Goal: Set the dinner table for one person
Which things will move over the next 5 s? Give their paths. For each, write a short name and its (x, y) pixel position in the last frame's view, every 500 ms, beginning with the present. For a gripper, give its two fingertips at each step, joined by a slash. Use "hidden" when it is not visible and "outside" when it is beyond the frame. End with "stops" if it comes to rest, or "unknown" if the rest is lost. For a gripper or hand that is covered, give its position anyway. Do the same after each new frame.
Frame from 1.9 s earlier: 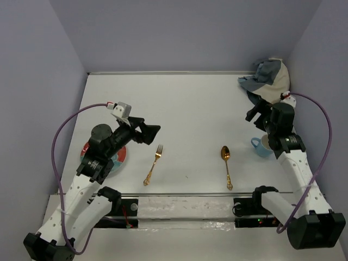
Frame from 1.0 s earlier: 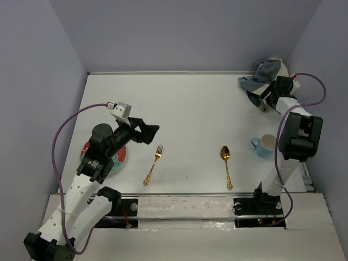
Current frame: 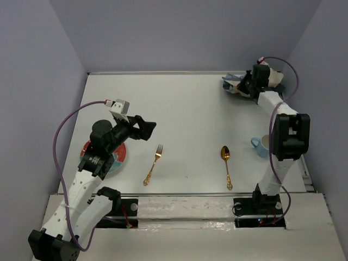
striped cloth placemat: (252, 85) (212, 103) (207, 106) (208, 107) (208, 107) (208, 107) (207, 105) (201, 101) (183, 105) stops
robot's left gripper: (139, 118)/(155, 123) (136, 117)/(152, 120) (144, 121)/(159, 123) (176, 133)/(189, 134) (188, 126)/(202, 126) (194, 122)/(209, 122) (197, 118)/(202, 117) (183, 110)/(183, 110) (154, 86)/(168, 83) (155, 116)/(170, 113) (159, 127)/(173, 124)
robot's right gripper: (238, 86)/(238, 86) (186, 102)/(186, 102) (193, 101)/(204, 102) (229, 96)/(233, 97) (237, 97)/(245, 100) (238, 103)/(245, 105) (241, 104)/(244, 105) (234, 109)/(234, 109) (209, 117)/(215, 118) (216, 112)/(225, 115) (219, 109)/(225, 111)

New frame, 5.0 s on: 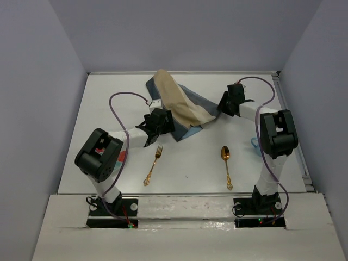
striped cloth placemat: (181, 106) (182, 104) (183, 98) (189, 107) (190, 111) (190, 111) (190, 111) (190, 103) (188, 100) (184, 91) (187, 64)
robot's left gripper: (158, 126)/(173, 124) (162, 120)/(172, 118) (161, 104)/(161, 104) (175, 82)/(194, 86) (134, 125)/(149, 120) (146, 125)/(154, 122) (153, 121)/(153, 121) (143, 89)/(143, 89) (112, 53)/(112, 53) (122, 48)/(122, 48) (118, 48)/(118, 48)
robot's right gripper: (219, 109)/(225, 111) (220, 110)/(220, 110) (222, 104)/(222, 104) (230, 113)/(230, 113) (234, 112)/(234, 112) (234, 112)/(234, 112) (233, 112)/(233, 112) (239, 99)/(239, 99) (270, 59)/(270, 59) (245, 58)/(245, 58) (251, 55)/(251, 55)

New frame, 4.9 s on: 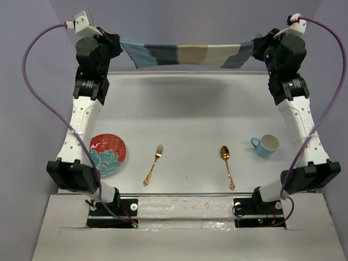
striped cloth placemat: (188, 55) (184, 98) (184, 107) (185, 110) stops
robot's left gripper: (117, 36)/(117, 36) (134, 121)/(134, 121) (134, 127)/(134, 127) (133, 132)/(133, 132) (130, 136)/(137, 130) (131, 125)/(143, 119) (123, 105)/(138, 102) (106, 105)/(126, 103) (97, 111)/(117, 108) (93, 112)/(114, 109) (93, 112)/(114, 110)
robot's right gripper: (256, 40)/(256, 40) (231, 121)/(231, 121) (231, 128)/(231, 128) (232, 135)/(232, 135) (233, 134)/(238, 137) (230, 128)/(230, 128) (227, 136)/(227, 136) (208, 119)/(219, 122) (135, 147)/(146, 144) (122, 157)/(130, 157) (119, 155)/(119, 155)

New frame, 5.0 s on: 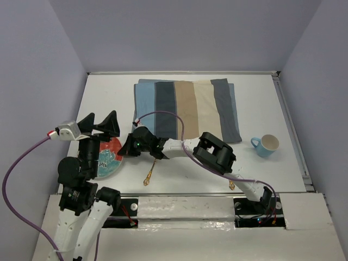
red and teal plate: (101, 157) (123, 140) (171, 108) (186, 107) (186, 111) stops
light blue mug: (266, 146) (266, 146) (266, 146) (266, 146) (266, 146) (266, 146) (266, 146) (266, 146) (266, 146) (267, 138) (242, 98)
robot's left gripper: (93, 112)/(114, 110) (91, 112)/(112, 109) (95, 111)/(116, 108) (98, 110)/(118, 108) (98, 110)/(119, 108) (102, 110)/(122, 109) (108, 110)/(128, 112) (112, 112)/(131, 116) (114, 115)/(133, 121) (114, 115)/(133, 122) (118, 114)/(137, 119)
robot's right gripper: (119, 154)/(119, 154) (142, 134)/(142, 134) (200, 99)/(200, 99) (200, 110)/(200, 110) (197, 110)/(205, 117) (212, 129)/(223, 133) (220, 159)/(231, 163) (251, 120)/(257, 124) (266, 130)/(273, 134) (267, 133)/(267, 133) (234, 78)/(234, 78)

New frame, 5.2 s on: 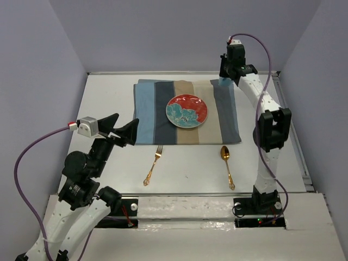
light blue mug: (227, 77) (222, 83) stops
gold spoon: (227, 166) (227, 166) (227, 166) (227, 166) (227, 166) (227, 166) (224, 163) (219, 159) (206, 132) (214, 114) (213, 110)
robot's right gripper: (223, 71)/(223, 71) (216, 79)/(216, 79) (216, 80)/(218, 80) (212, 76)/(228, 75) (215, 143)/(224, 144) (224, 162)/(231, 164) (226, 166)/(226, 166) (220, 162)/(220, 162) (206, 131)/(206, 131) (214, 114)/(214, 114) (214, 109)/(214, 109)

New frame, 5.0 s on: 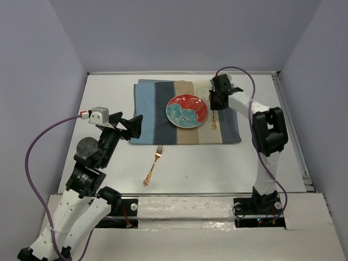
gold fork: (153, 165) (153, 165) (153, 165) (154, 165) (155, 165) (153, 162) (159, 124) (154, 113) stops
robot's left gripper: (122, 112)/(142, 114) (131, 120)/(149, 120) (145, 147)/(160, 146) (150, 162)/(159, 162) (157, 162)/(157, 162) (153, 162)/(153, 162) (161, 118)/(161, 118) (154, 108)/(154, 108) (154, 109)/(155, 109) (148, 107)/(160, 106) (146, 89)/(166, 91)
robot's right gripper: (214, 109)/(214, 109) (211, 109)/(215, 109) (207, 111)/(213, 111) (209, 117)/(215, 117) stops

